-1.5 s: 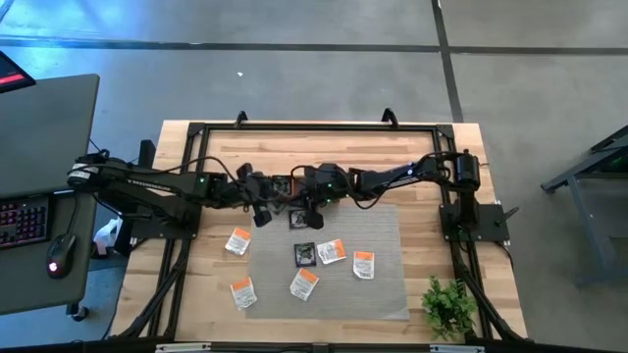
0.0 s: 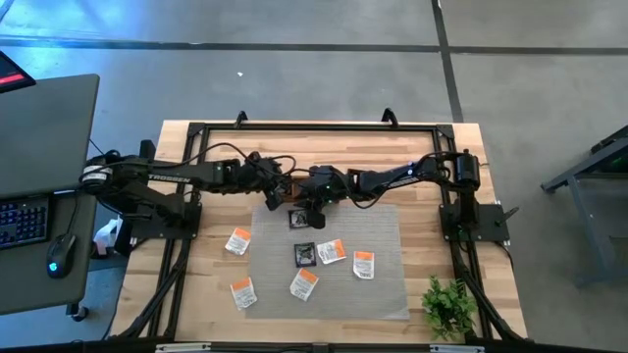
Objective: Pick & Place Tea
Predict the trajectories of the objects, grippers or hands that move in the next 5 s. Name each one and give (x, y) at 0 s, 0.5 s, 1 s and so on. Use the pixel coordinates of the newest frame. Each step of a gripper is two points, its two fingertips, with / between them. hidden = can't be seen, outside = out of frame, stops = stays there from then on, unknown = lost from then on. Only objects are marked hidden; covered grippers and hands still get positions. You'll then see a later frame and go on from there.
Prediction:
robot's left gripper: (283, 179)/(283, 179) (278, 175)/(280, 179) (277, 171)/(281, 178) (270, 198)/(272, 206) (281, 219)/(284, 225) (287, 220)/(290, 227) (290, 219)/(292, 225) (292, 220)/(295, 226) (295, 222)/(297, 229) stops
robot's right gripper: (294, 206)/(295, 200) (294, 205)/(294, 200) (294, 205)/(294, 200) (293, 214)/(293, 209) (309, 221)/(311, 217) (310, 220)/(314, 218) (311, 221)/(315, 218) (310, 221)/(313, 218) (306, 221)/(310, 219) (308, 220)/(308, 220) (307, 226)/(307, 226)

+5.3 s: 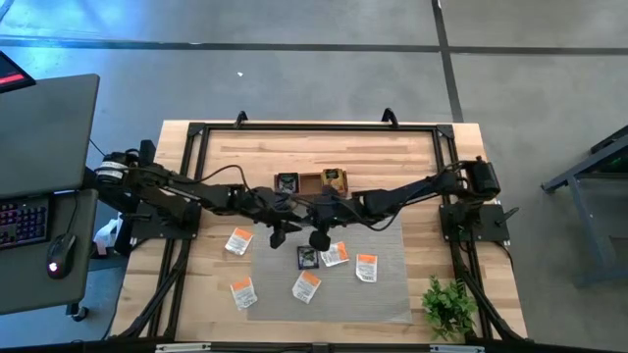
black tea packet: (297, 213) (298, 212) (296, 212) (291, 203) (286, 193) (281, 184) (283, 184) stops
robot's left gripper: (302, 222)/(302, 229) (300, 213)/(300, 221) (300, 215)/(301, 223) (301, 216)/(301, 222) (299, 216)/(299, 216) (279, 186)/(279, 186) (281, 178)/(281, 178) (287, 182)/(287, 182) (286, 179)/(286, 179) (283, 177)/(285, 180) (282, 170)/(285, 176)
robot's right gripper: (304, 221)/(304, 221) (310, 223)/(310, 223) (304, 222)/(304, 222) (303, 221)/(303, 221) (303, 218)/(303, 215) (307, 201)/(309, 194) (312, 202)/(314, 195) (310, 201)/(312, 194) (308, 199)/(309, 192) (306, 200)/(307, 193) (306, 215)/(306, 208)

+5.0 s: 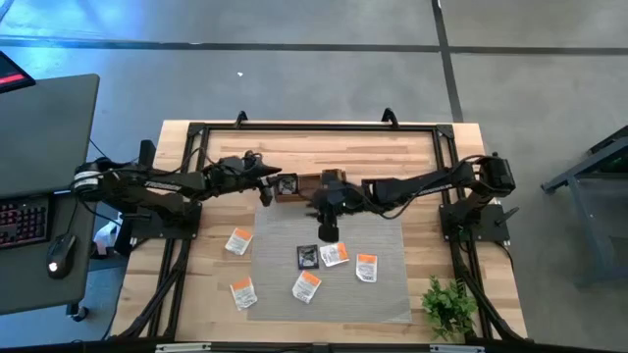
black tea packet: (308, 257) (308, 257) (308, 256) (305, 249) (299, 220) (290, 186) stops
robot's right gripper: (306, 215)/(306, 208) (309, 253)/(310, 246) (313, 254)/(313, 242) (315, 248)/(315, 246) (303, 215)/(303, 215) (296, 175)/(296, 175) (293, 182)/(293, 182) (291, 183)/(291, 181) (289, 189)/(291, 181) (313, 245)/(311, 238) (327, 255)/(325, 248)

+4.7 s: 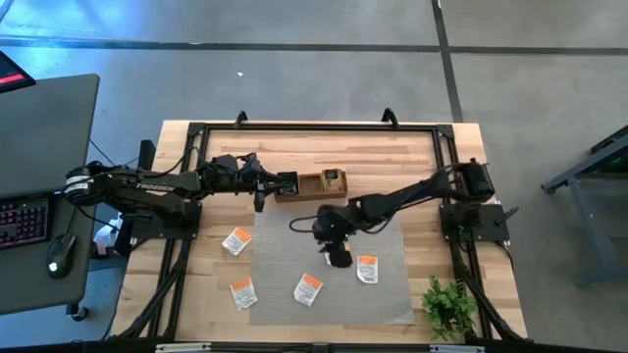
white and orange tea packet: (338, 254) (338, 253) (338, 252) (336, 249) (326, 220) (310, 175) stops
robot's left gripper: (284, 179)/(285, 185) (284, 179)/(285, 185) (284, 179)/(285, 185) (284, 179)/(285, 185) (284, 179)/(285, 185) (284, 180)/(285, 186) (284, 180)/(285, 186) (284, 180)/(285, 186) (280, 193)/(281, 199) (229, 236)/(233, 241) (223, 244)/(227, 248)
robot's right gripper: (320, 253)/(318, 246) (326, 251)/(325, 244) (331, 248)/(328, 241) (332, 247)/(332, 247) (310, 208)/(310, 208) (308, 165)/(308, 165) (303, 167)/(304, 165) (295, 187)/(298, 179) (298, 238)/(297, 229) (299, 226)/(298, 216) (304, 223)/(304, 214)

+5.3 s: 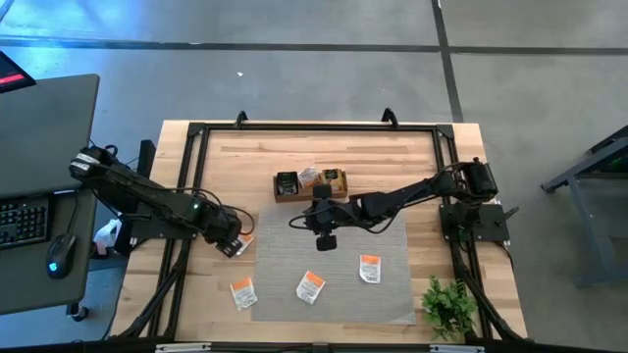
white and orange tea packet: (239, 242) (249, 243) (258, 244) (265, 245) stops
robot's left gripper: (223, 242)/(228, 246) (223, 242)/(224, 243) (247, 231)/(247, 231) (255, 235)/(256, 241) (251, 235)/(254, 245) (250, 237)/(253, 248) (255, 243)/(256, 254) (252, 231)/(255, 242) (256, 238)/(259, 248) (255, 241)/(256, 244) (253, 238)/(253, 238)
robot's right gripper: (304, 223)/(304, 213) (304, 223)/(303, 213) (289, 222)/(289, 213) (278, 235)/(277, 226) (273, 243)/(273, 238) (279, 238)/(279, 238) (279, 239)/(279, 238) (279, 239)/(279, 239) (279, 239)/(279, 239) (278, 238)/(278, 238) (273, 233)/(273, 228)

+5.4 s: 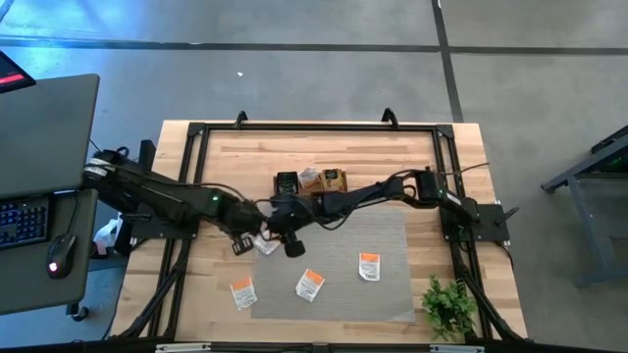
white and orange tea packet: (267, 242) (268, 241) (268, 242) (270, 241) (274, 237) (300, 184) (310, 173) stops
robot's left gripper: (244, 230)/(244, 231) (235, 212)/(235, 212) (234, 208)/(234, 208) stops
robot's right gripper: (269, 240)/(266, 231) (266, 243)/(261, 230) (267, 242)/(264, 229) (276, 241)/(274, 236) (273, 235)/(273, 234) (303, 175)/(303, 175) (314, 173)/(314, 173) stops

